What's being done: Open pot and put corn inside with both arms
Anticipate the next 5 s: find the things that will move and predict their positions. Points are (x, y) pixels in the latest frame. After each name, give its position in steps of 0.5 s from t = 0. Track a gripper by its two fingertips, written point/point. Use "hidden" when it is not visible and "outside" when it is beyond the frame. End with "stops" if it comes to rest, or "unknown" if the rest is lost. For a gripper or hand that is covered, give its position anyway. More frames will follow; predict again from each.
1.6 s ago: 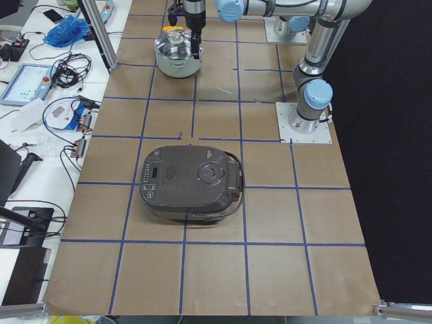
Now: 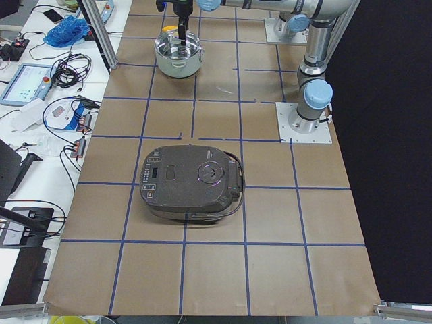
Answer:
glass pot lid: (178, 43) (178, 43) (177, 43) (177, 40) (176, 38) (174, 41) (168, 65) (163, 89) (158, 110) (160, 113) (162, 116)
right gripper: (183, 45)/(183, 40) (178, 42)/(178, 38) (175, 39)/(175, 35) (175, 37)/(175, 34) (175, 35)/(175, 32) (174, 38)/(174, 35) (167, 62)/(168, 59) (161, 86)/(162, 82) (155, 107)/(156, 103) (156, 105)/(157, 101) (157, 104)/(158, 99)
left gripper: outside outside outside outside outside outside outside outside (170, 19)/(170, 15) (170, 24)/(171, 20) (171, 29)/(172, 25)

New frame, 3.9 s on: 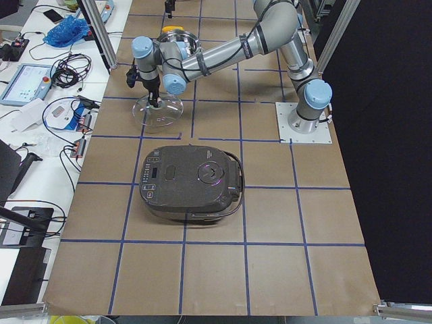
yellow corn cob: (173, 29) (173, 29) (173, 29) (173, 29) (172, 21) (172, 22) (174, 38) (175, 53) stops
right gripper: (155, 107)/(156, 103) (156, 106)/(157, 101) (157, 104)/(158, 99) (169, 79)/(170, 74) (182, 60)/(182, 55) (188, 54)/(189, 49) (190, 54)/(190, 49) (191, 53)/(192, 49) (197, 53)/(197, 49) (201, 53)/(201, 49) (201, 54)/(201, 49)
left gripper: (169, 18)/(170, 14) (170, 23)/(171, 19) (171, 28)/(172, 24) (172, 31)/(172, 27) (172, 23)/(172, 20) (172, 24)/(172, 20) (173, 40)/(173, 36) (175, 57)/(175, 52) outside outside outside

